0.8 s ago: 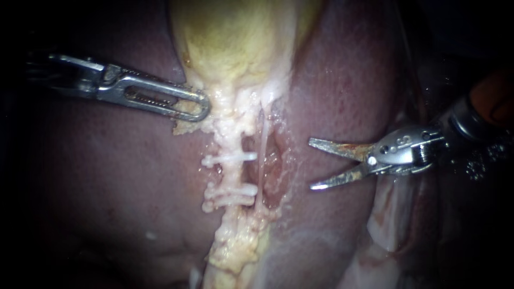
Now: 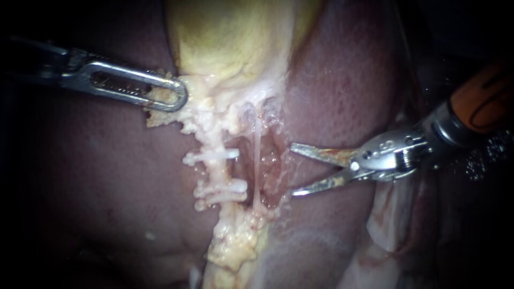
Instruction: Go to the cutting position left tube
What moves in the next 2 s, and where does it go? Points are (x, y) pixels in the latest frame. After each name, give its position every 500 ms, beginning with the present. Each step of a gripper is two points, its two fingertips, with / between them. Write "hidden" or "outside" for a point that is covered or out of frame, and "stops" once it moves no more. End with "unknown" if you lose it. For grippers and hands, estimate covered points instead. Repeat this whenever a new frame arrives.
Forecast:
right gripper: (290, 147)/(292, 194) (257, 155)/(257, 198) (245, 156)/(244, 197) (222, 164)/(214, 204) (167, 162)/(169, 200)

